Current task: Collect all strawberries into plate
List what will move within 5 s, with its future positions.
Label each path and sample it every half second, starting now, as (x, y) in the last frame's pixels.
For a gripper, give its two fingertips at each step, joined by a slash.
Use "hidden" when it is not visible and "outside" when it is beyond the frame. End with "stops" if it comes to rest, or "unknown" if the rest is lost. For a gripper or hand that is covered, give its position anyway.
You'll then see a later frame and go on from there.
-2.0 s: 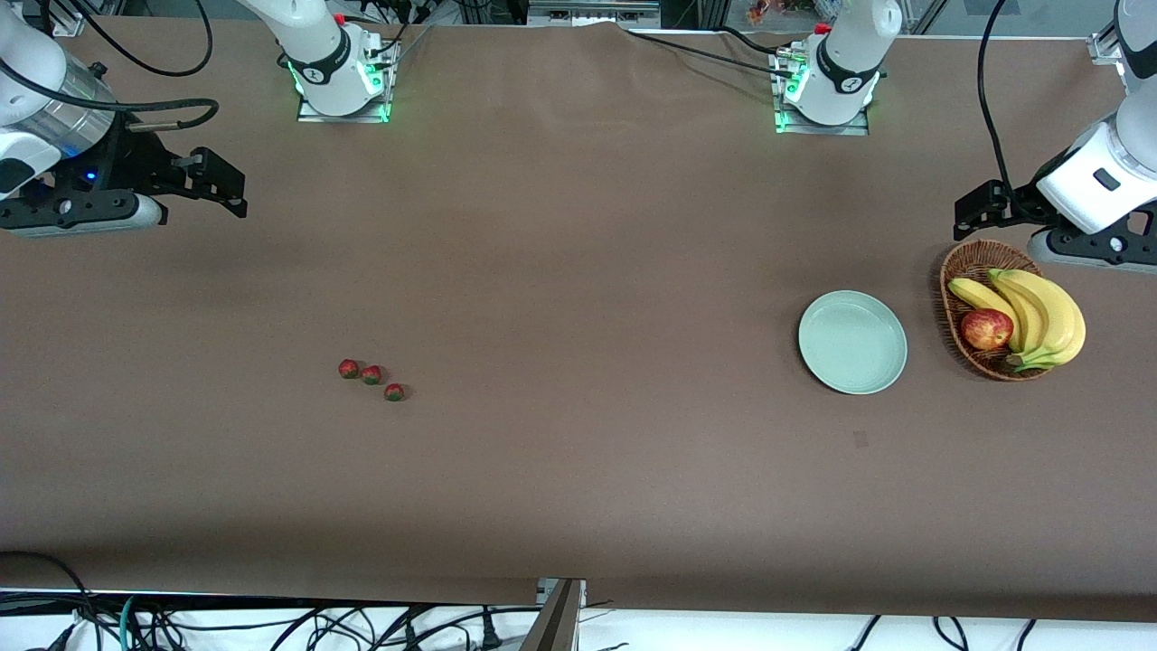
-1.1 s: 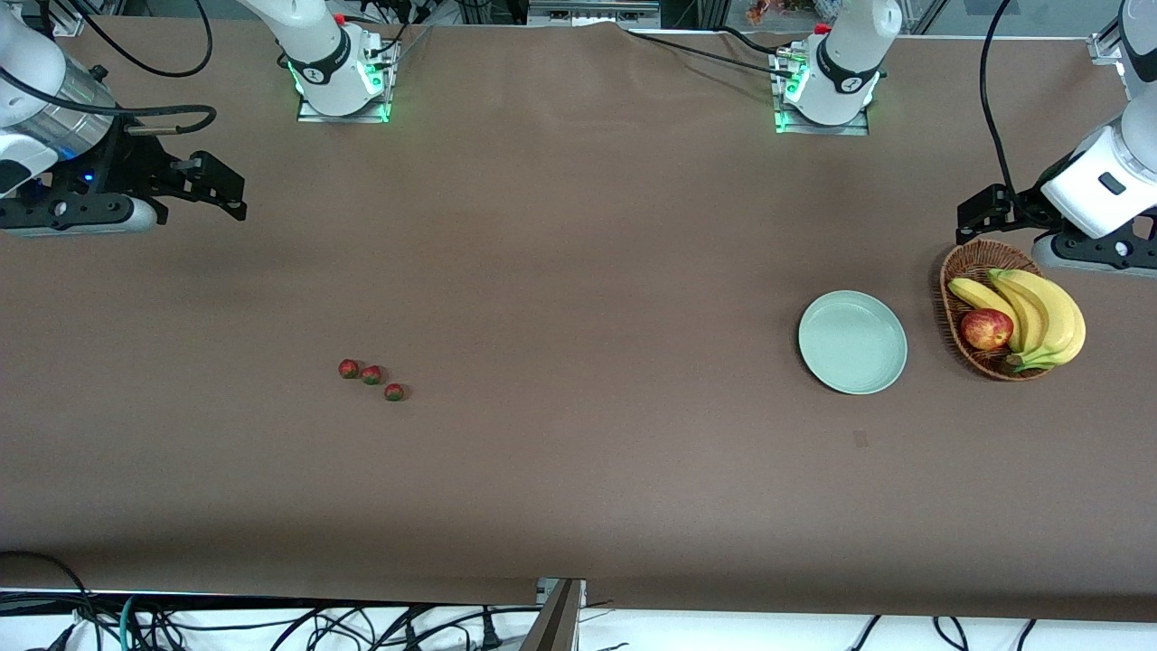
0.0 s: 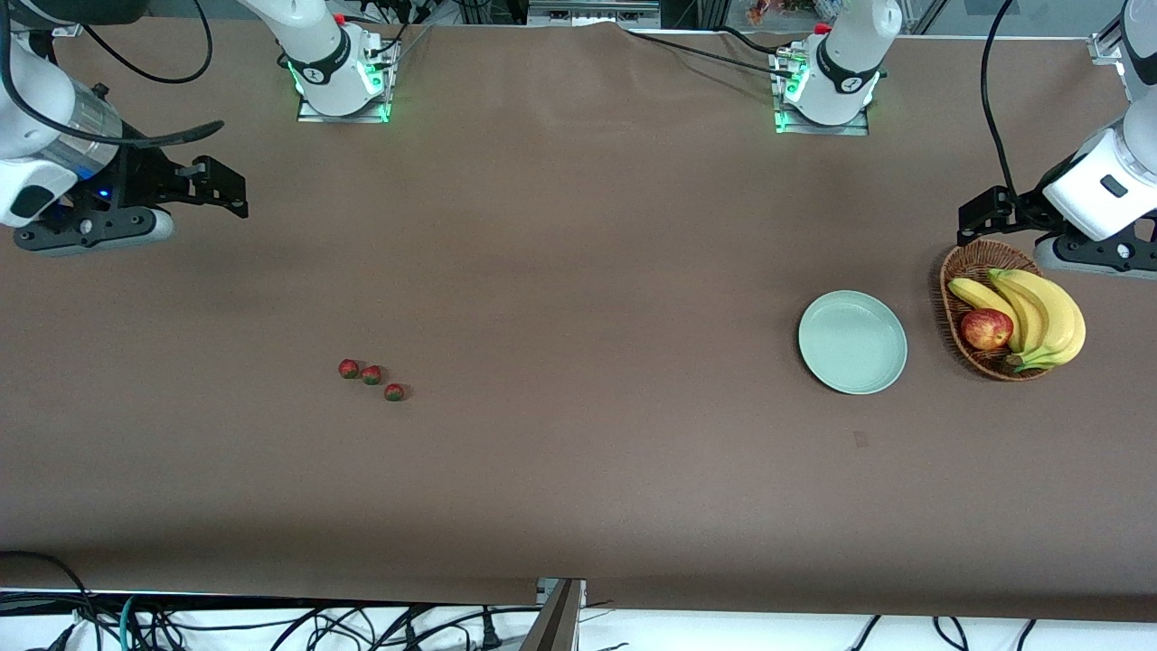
robot's right gripper: (173, 223)/(243, 213) (249, 294)/(306, 286) (302, 347)/(349, 339) (306, 356)/(349, 348) (314, 358)/(354, 351) (318, 360)/(354, 353) (323, 366)/(358, 358) (328, 368)/(354, 363) (332, 373)/(348, 370) (350, 372)/(367, 369) (485, 332)/(503, 332)

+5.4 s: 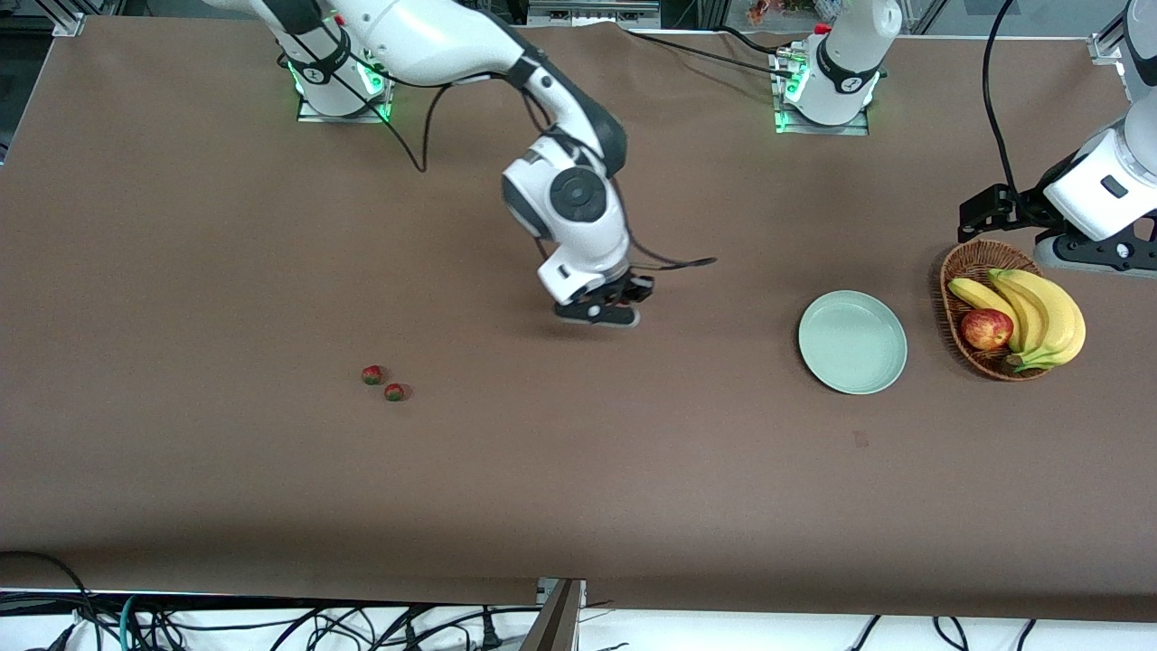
robot's left gripper: (962, 236)/(1034, 243) (962, 233)/(1033, 241) (957, 228)/(1027, 236) (898, 219)/(956, 232) (777, 249)/(827, 271) (685, 281)/(727, 309) (656, 289)/(695, 316) (639, 286)/(676, 311) (646, 293)/(664, 305) (677, 293)/(690, 303) (744, 298)/(757, 311)
robot's right gripper: (612, 301)/(629, 302) (661, 283)/(676, 284) (649, 290)/(678, 294) (578, 308)/(628, 317) (435, 364)/(487, 361) (366, 381)/(415, 372) (378, 386)/(422, 376) (381, 387)/(418, 377) (375, 390)/(409, 380) stops

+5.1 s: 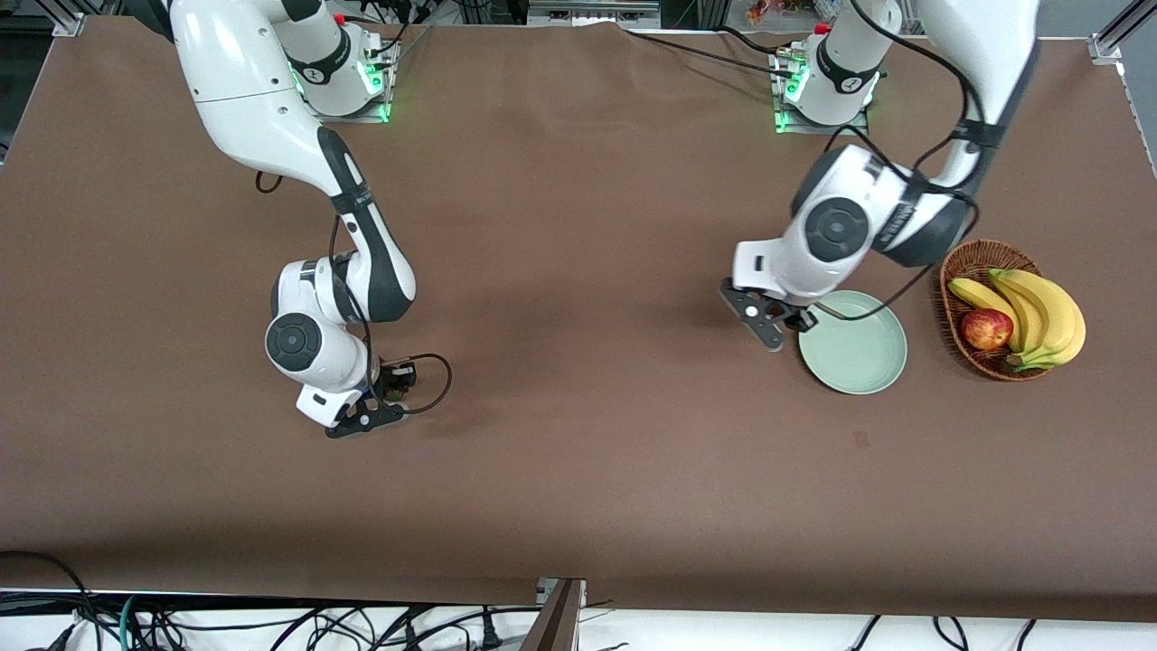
robot's left gripper: (763, 301)/(775, 315) (851, 310)/(858, 326) (833, 315)/(840, 331) (837, 313)/(845, 331) (845, 302)/(863, 345) (871, 297)/(892, 343) (861, 288)/(884, 336) (743, 275)/(777, 315) (679, 271)/(722, 296) (660, 275)/(703, 294) (649, 278)/(691, 294)
robot's right gripper: (382, 393)/(403, 388) (385, 395)/(401, 390) (445, 382)/(462, 380) (567, 327)/(583, 327) (652, 291)/(667, 292) (646, 302)/(673, 305) (569, 331)/(618, 333) (432, 387)/(482, 376) (347, 391)/(394, 375) (358, 380)/(399, 365) (364, 377)/(393, 366)

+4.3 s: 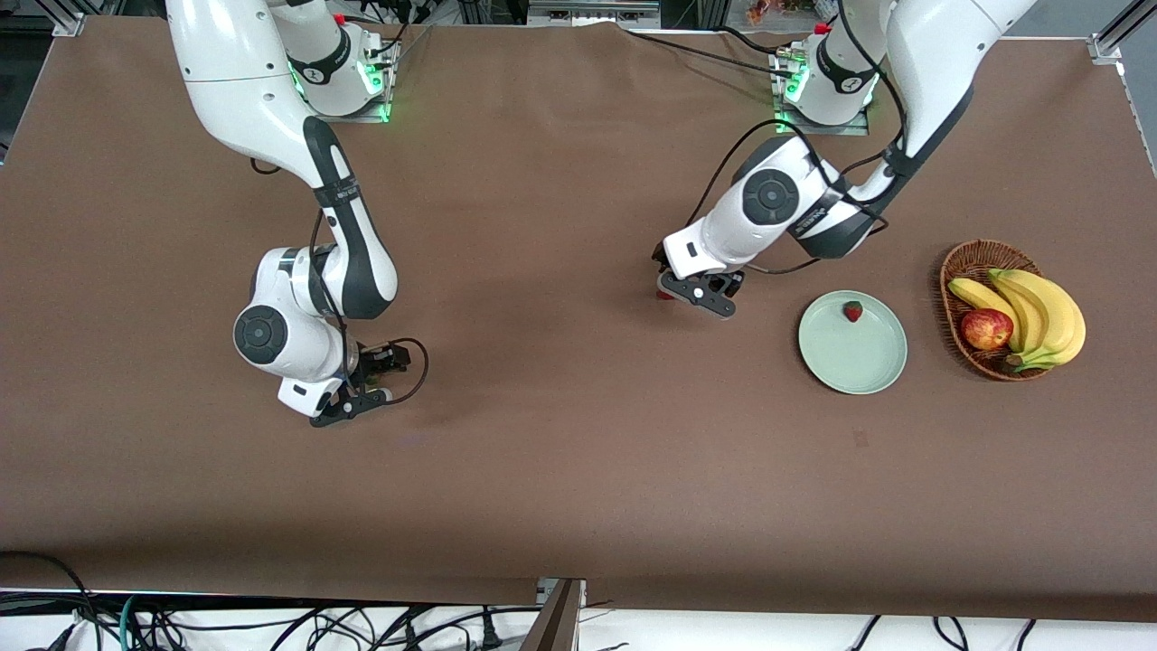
red strawberry: (667, 291) hidden hidden hidden (667, 306) (665, 313) hidden hidden hidden (842, 327) (838, 318)
robot's left gripper: (663, 269)/(706, 290) (653, 279)/(696, 295) (650, 280)/(692, 296) (662, 289)/(683, 297) (666, 297)/(681, 302) (669, 307)/(684, 313) (665, 313)/(681, 321) (733, 328)/(746, 340) (828, 328)/(838, 344) (853, 320)/(860, 336) (837, 313)/(848, 338)
robot's right gripper: (356, 382)/(400, 367) (361, 379)/(397, 365) (370, 376)/(384, 370) (375, 376)/(390, 371) (423, 360)/(439, 356) (497, 331)/(513, 330) (557, 316)/(572, 317) (554, 322)/(570, 324) (596, 301)/(612, 303) (634, 293)/(652, 296) (603, 300)/(647, 312)

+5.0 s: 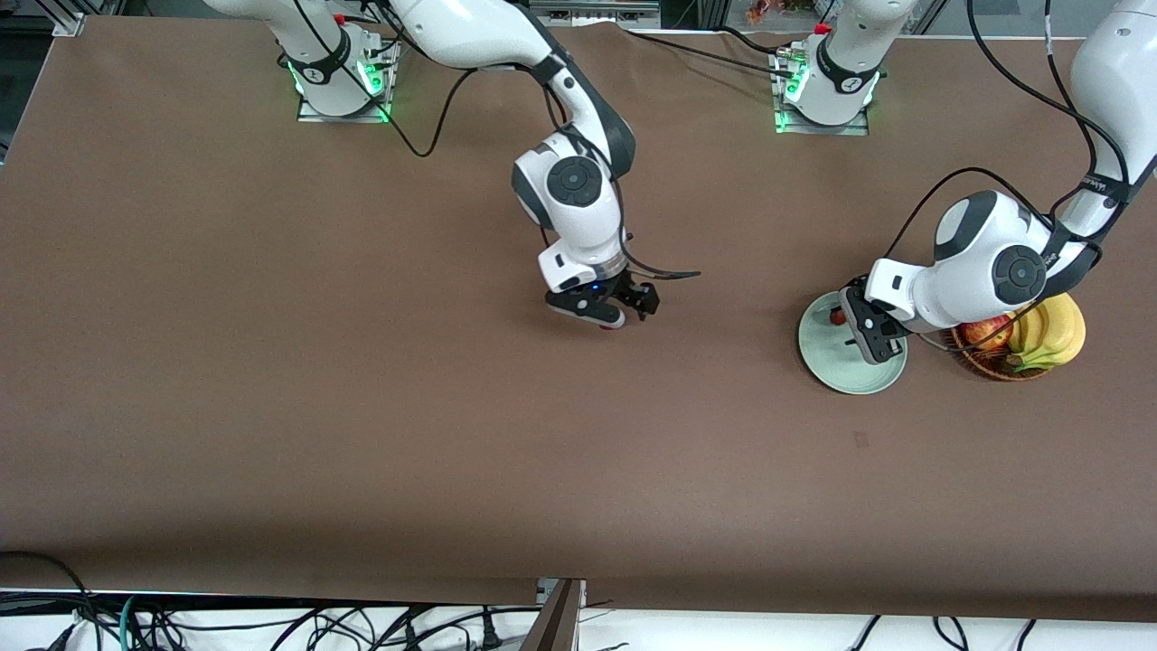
robot's left gripper: (837, 312)/(850, 340) (837, 303)/(862, 349) (703, 300)/(739, 337) (621, 306)/(662, 329) (600, 302)/(643, 321) (597, 308)/(638, 326) (599, 310)/(634, 325) (609, 321)/(623, 327) (632, 331)/(648, 337) (705, 325)/(721, 334) (807, 319)/(819, 333)
robot's right gripper: (597, 302)/(642, 315) (514, 304)/(566, 317) (427, 280)/(484, 286) (298, 228)/(362, 227) (206, 227)/(271, 219) (181, 226)/(251, 219) (165, 231)/(236, 225) (159, 240)/(229, 236) stops

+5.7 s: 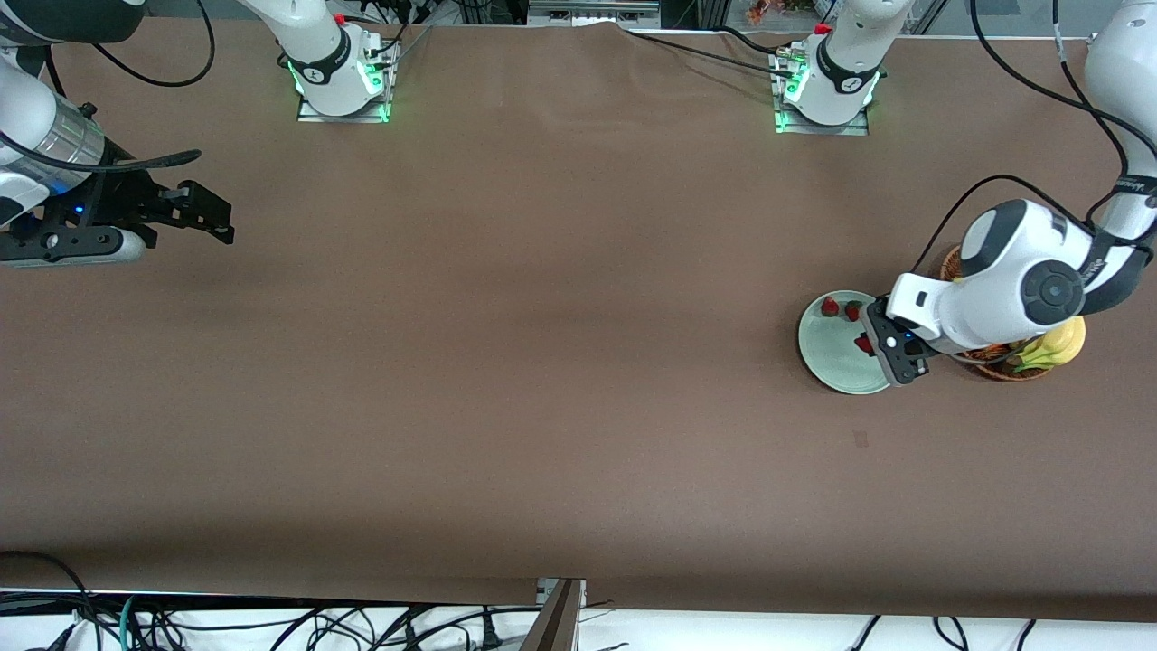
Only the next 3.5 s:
red strawberry: (864, 344) (837, 343) (822, 332) stops
robot's left gripper: (867, 336)/(874, 352) (842, 338)/(850, 358) (846, 315)/(865, 363) (895, 283)/(929, 329) (937, 260)/(994, 293) (913, 247)/(982, 273) (953, 266)/(1028, 276) (959, 267)/(1037, 265)

